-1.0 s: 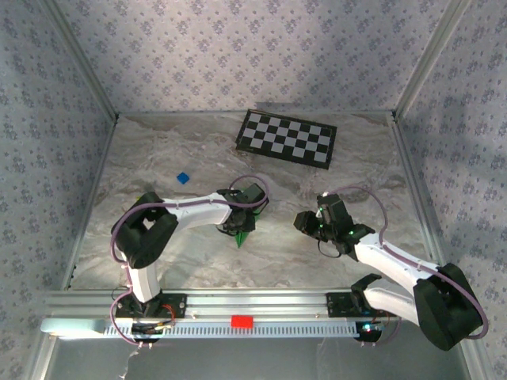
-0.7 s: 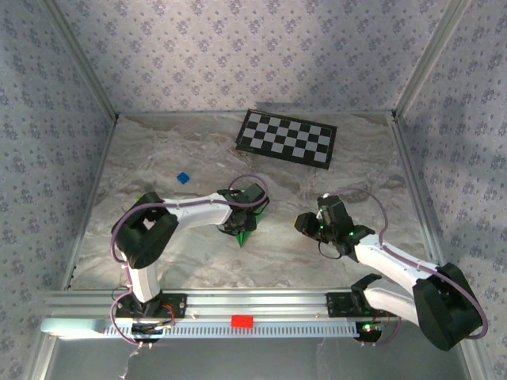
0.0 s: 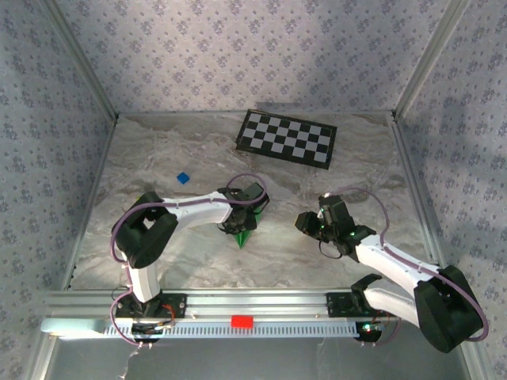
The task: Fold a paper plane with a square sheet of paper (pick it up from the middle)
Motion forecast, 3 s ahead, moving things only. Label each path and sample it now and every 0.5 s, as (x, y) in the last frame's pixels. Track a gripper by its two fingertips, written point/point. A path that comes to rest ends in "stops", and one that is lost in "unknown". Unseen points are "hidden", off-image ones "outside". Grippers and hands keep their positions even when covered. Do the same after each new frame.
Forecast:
robot's left gripper: (235, 227)/(248, 225) (234, 224)/(249, 221) (218, 204)/(243, 199) (145, 202)/(174, 193) (131, 203)/(159, 195) (140, 189)/(167, 185) (144, 186)/(170, 183)
robot's right gripper: (297, 221)/(303, 224) (299, 221)/(305, 224) (305, 204)/(325, 211) (346, 190)/(374, 196) (335, 189)/(360, 189) (338, 184)/(365, 185) (338, 184)/(365, 185)

